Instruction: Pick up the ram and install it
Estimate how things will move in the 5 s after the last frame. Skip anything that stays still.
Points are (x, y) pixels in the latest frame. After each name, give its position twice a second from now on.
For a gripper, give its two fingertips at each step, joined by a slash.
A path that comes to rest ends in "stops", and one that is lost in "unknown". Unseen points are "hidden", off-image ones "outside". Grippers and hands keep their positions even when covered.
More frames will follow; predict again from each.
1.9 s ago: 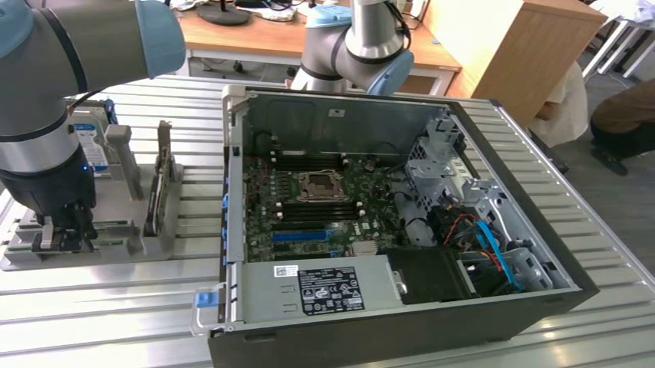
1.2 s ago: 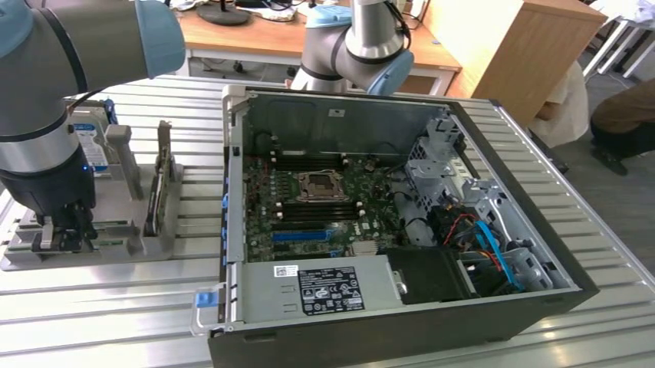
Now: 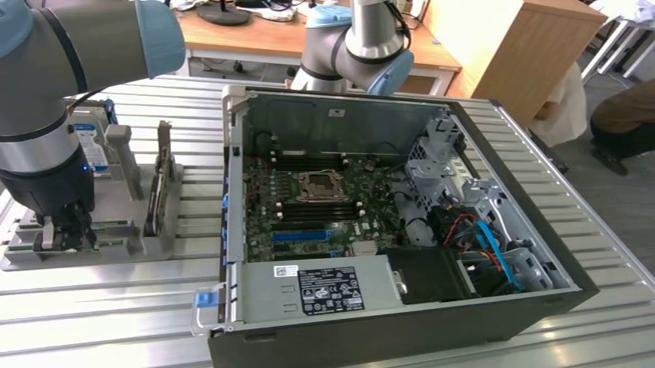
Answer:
green RAM stick: (67, 247) (67, 247) (66, 246) (64, 244) (62, 242) (60, 239) (58, 236) (54, 231) (50, 225) (46, 218) (42, 211)
black robot gripper: (86, 247)/(88, 242) (86, 247)/(88, 242) (85, 246)/(87, 241) (83, 244)/(85, 239) (81, 241)/(83, 236) (79, 238)/(81, 233) (76, 235)/(79, 230) (73, 230)/(76, 225) (70, 224)/(73, 219) (65, 217)/(68, 212) (61, 210)/(64, 205)

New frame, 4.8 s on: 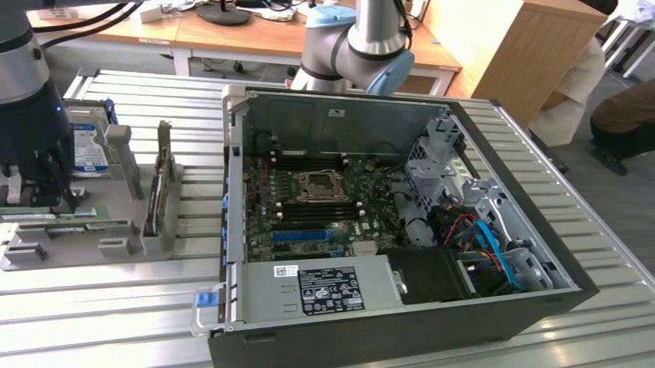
green RAM stick: (43, 214) (40, 208) (36, 202) (33, 196) (30, 192) (28, 188) (26, 183) (23, 180) (21, 176) (18, 171) (15, 165)
black robot gripper: (62, 213)/(65, 208) (59, 207)/(62, 202) (56, 201)/(59, 196) (52, 195)/(55, 190) (49, 191)/(53, 185) (47, 186)/(51, 181) (44, 181)/(48, 176) (42, 178)/(46, 173) (39, 174)/(43, 169) (37, 169)/(41, 164) (34, 163)/(38, 158)

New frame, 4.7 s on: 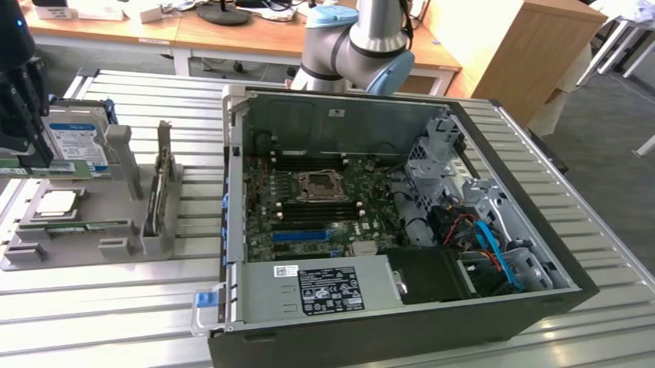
green RAM stick: (16, 169) (13, 163) (11, 158) (8, 152) (5, 147) (3, 143) (1, 140) stops
black robot gripper: (36, 167)/(40, 162) (33, 161)/(37, 156) (29, 155)/(33, 150) (26, 149)/(30, 144) (23, 143)/(27, 139) (21, 140)/(25, 135) (20, 137)/(24, 133) stops

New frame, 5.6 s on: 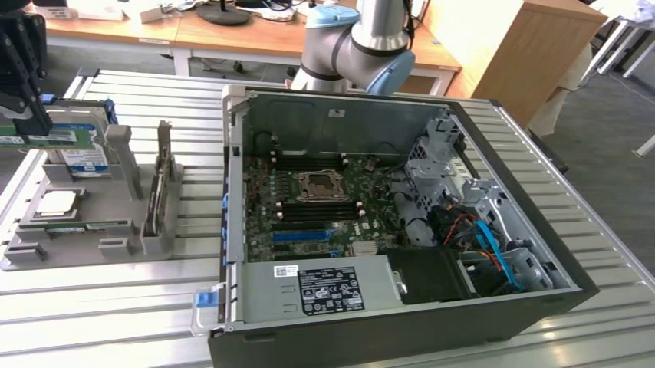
green RAM stick: (10, 137) (14, 137) (17, 137) (21, 137) (31, 137) (41, 137) (52, 138) (62, 138) (73, 139) (83, 139) (93, 140)
black robot gripper: (34, 134)/(38, 130) (37, 134)/(41, 130) (40, 135)/(44, 131) (45, 135)/(49, 131) (55, 135)/(59, 131) (65, 135)/(69, 131) (76, 136)/(80, 132) (86, 136)/(90, 132) (96, 137)/(100, 133) (106, 137)/(110, 133) (117, 137)/(120, 133)

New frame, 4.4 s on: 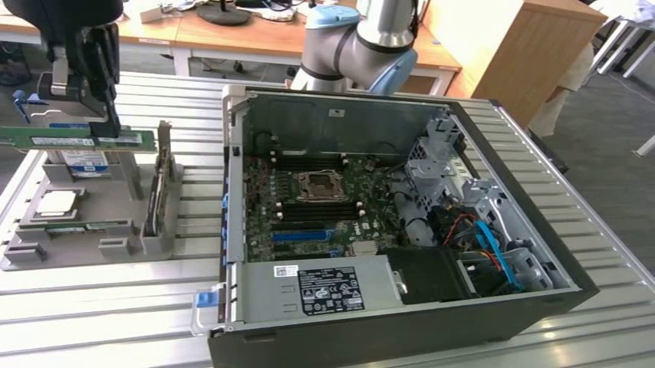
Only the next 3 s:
green RAM stick: (81, 139) (91, 139) (101, 140) (113, 140) (125, 141) (136, 141) (148, 141)
black robot gripper: (104, 137)/(108, 133) (115, 137)/(118, 133) (125, 138)/(128, 134) (136, 138)/(139, 134) (148, 138)/(151, 134) (159, 139)/(162, 135) (171, 139)/(174, 135)

